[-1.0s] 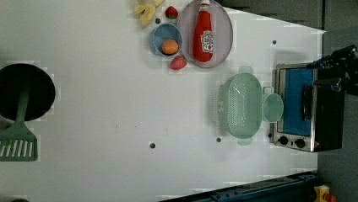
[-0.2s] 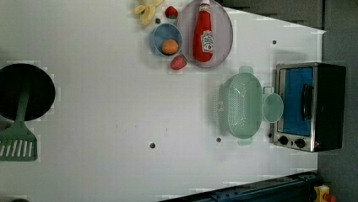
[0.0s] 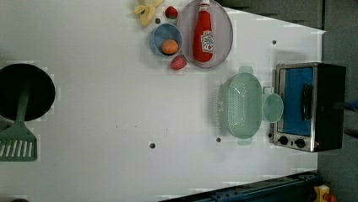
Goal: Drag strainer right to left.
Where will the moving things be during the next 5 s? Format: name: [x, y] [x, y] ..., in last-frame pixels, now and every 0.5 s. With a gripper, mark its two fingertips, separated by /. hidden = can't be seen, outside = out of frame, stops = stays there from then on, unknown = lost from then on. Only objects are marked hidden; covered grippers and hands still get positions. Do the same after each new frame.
green oval strainer: [239, 105] [239, 105] [239, 105] [239, 106] [234, 107] [233, 104] [217, 106] [200, 107] [183, 109] [171, 107] [159, 105]
black robot gripper: [333, 105]/[344, 131] [267, 94]/[279, 117] [245, 92]/[251, 116] [227, 92]/[228, 117] [215, 99]/[219, 121] [222, 94]/[224, 119] [203, 97]/[205, 122] [184, 97]/[187, 125] [166, 98]/[168, 127] [151, 97]/[153, 126] [136, 95]/[139, 124]

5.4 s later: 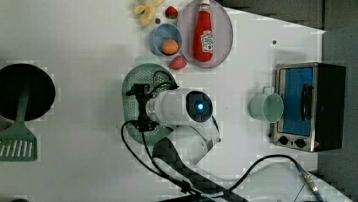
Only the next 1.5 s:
green oval strainer: [150, 104] [142, 109] [138, 112] [138, 112]
black robot gripper: [126, 94]/[129, 122] [116, 98]/[121, 129] [122, 108]/[129, 137] [161, 97]/[175, 126]

